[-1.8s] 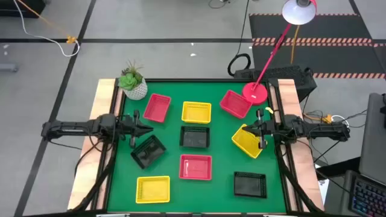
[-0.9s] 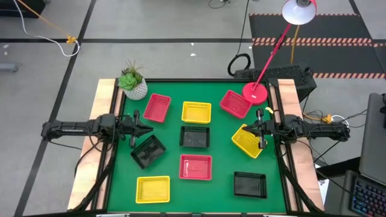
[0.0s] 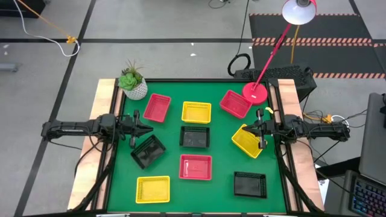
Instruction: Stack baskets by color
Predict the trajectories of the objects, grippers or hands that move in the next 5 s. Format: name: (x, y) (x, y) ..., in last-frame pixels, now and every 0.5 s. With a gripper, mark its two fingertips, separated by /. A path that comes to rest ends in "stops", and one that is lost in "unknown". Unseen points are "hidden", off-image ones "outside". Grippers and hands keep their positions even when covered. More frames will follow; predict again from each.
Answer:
robot's left gripper: (153, 129)/(153, 131) (153, 129)/(153, 131) (153, 129)/(153, 131) (153, 129)/(153, 131) (153, 129)/(153, 131) (153, 128)/(153, 130) (153, 128)/(153, 130) (153, 128)/(153, 130) (147, 123)/(146, 124) (133, 109)/(133, 111) (134, 102)/(134, 104)
robot's right gripper: (242, 129)/(242, 129) (242, 129)/(242, 129) (242, 129)/(242, 129) (242, 129)/(242, 129) (244, 127)/(244, 127) (249, 122)/(249, 122) (255, 112)/(255, 112) (254, 106)/(254, 106) stops

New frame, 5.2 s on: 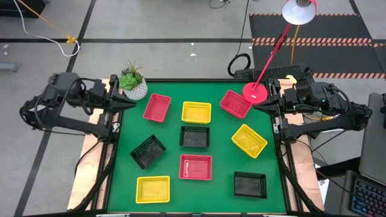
robot's left gripper: (138, 103)/(138, 105) (145, 104)/(145, 106) (162, 113)/(162, 115) (170, 122)/(169, 123) stops
robot's right gripper: (253, 106)/(253, 106) (253, 107)/(253, 107) (244, 110)/(244, 110) (236, 129)/(236, 129) (244, 140)/(245, 139) (245, 151)/(248, 144) (253, 156)/(256, 147) (260, 144)/(264, 136) (258, 140)/(262, 133) (257, 139)/(261, 134) (259, 139)/(260, 136)

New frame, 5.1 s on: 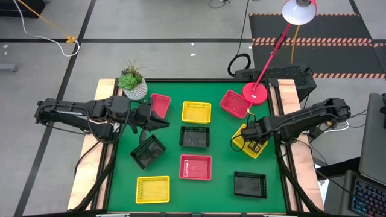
yellow plastic basket: (250, 141) (250, 142) (240, 141) (232, 131) (226, 120) (217, 108) (208, 102) (204, 105) (200, 107) stops
robot's left gripper: (170, 124)/(169, 126) (170, 125)/(169, 126) (172, 127)/(172, 129) (176, 127)/(176, 129) stops
robot's right gripper: (259, 138)/(260, 137) (259, 138)/(259, 137) (250, 137)/(250, 137) (243, 126)/(243, 126) (236, 114)/(236, 113) (227, 100)/(227, 100) (213, 92)/(213, 92) (203, 95)/(203, 94) (203, 101)/(203, 100) stops

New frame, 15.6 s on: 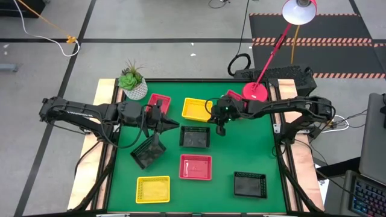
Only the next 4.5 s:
robot's left gripper: (179, 124)/(179, 126) (179, 124)/(179, 126) (179, 124)/(179, 126) (179, 124)/(179, 126) (178, 125)/(178, 127) (169, 122)/(170, 124) (157, 119)/(158, 125) (151, 113)/(155, 117) (144, 140)/(148, 143) (137, 143)/(142, 148)
robot's right gripper: (206, 121)/(206, 121) (205, 122)/(205, 122) (207, 121)/(207, 121) (208, 120)/(208, 120) (214, 124)/(214, 124) (225, 131)/(225, 130) stops

